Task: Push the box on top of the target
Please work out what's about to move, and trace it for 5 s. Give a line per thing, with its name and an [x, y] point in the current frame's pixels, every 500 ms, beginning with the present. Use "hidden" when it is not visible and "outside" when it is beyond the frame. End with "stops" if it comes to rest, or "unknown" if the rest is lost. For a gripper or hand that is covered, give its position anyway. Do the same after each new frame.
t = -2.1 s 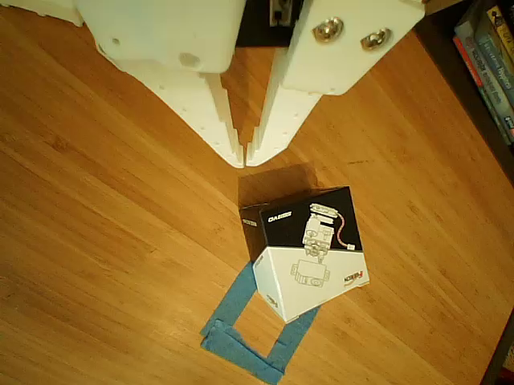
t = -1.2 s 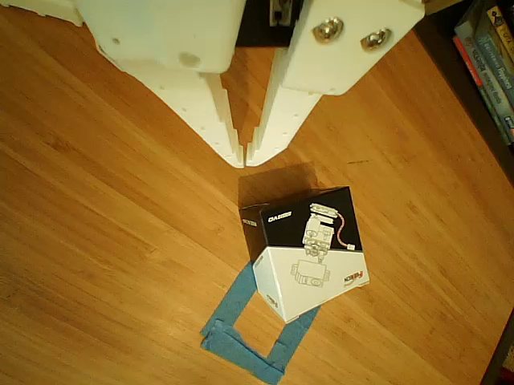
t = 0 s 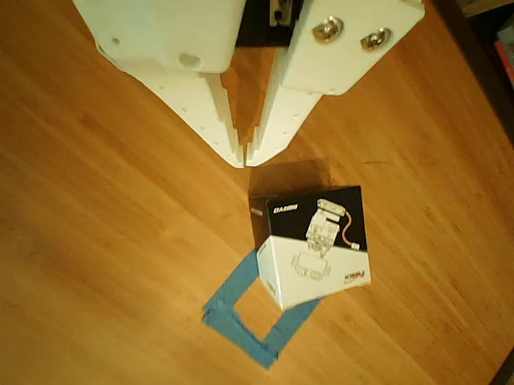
black and white servo box: [310, 243] [309, 231] [312, 238] [274, 275] [224, 279] [229, 248] [257, 229] [271, 229] [261, 236] [280, 228] [313, 214]

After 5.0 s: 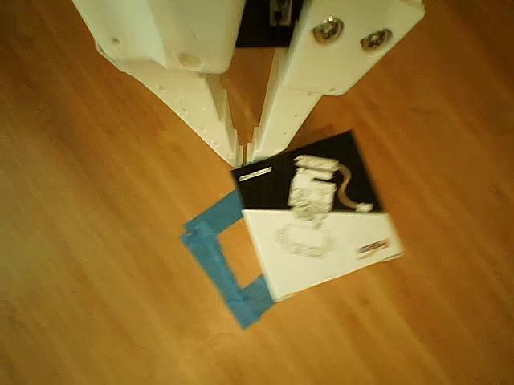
black and white servo box: [316, 213] [349, 199] [365, 226] [302, 209] [244, 187] [220, 162] [203, 136] [186, 110] [191, 114] [196, 118] [196, 121]

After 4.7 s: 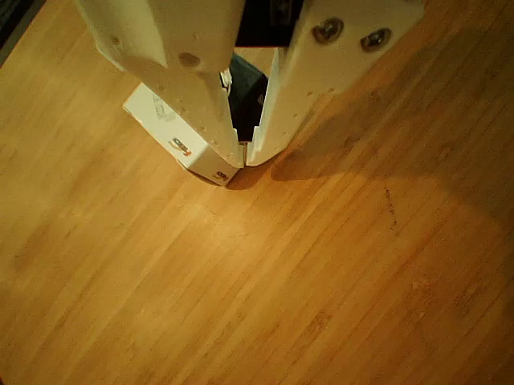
black and white servo box: [198, 120] [195, 122] [193, 124] [191, 126] [190, 127] [190, 128] [186, 125] [177, 130] [191, 197] [211, 234] [218, 259]

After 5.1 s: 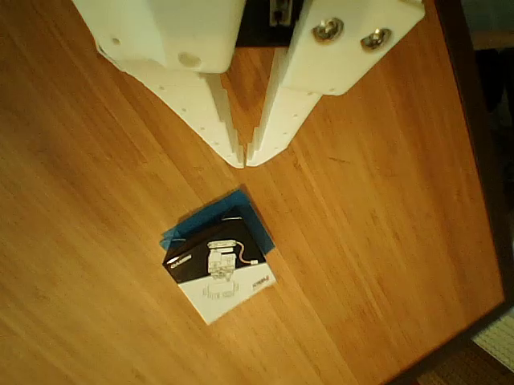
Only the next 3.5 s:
black and white servo box: [219, 264] [224, 267] [225, 301] [226, 335] [227, 363] stops

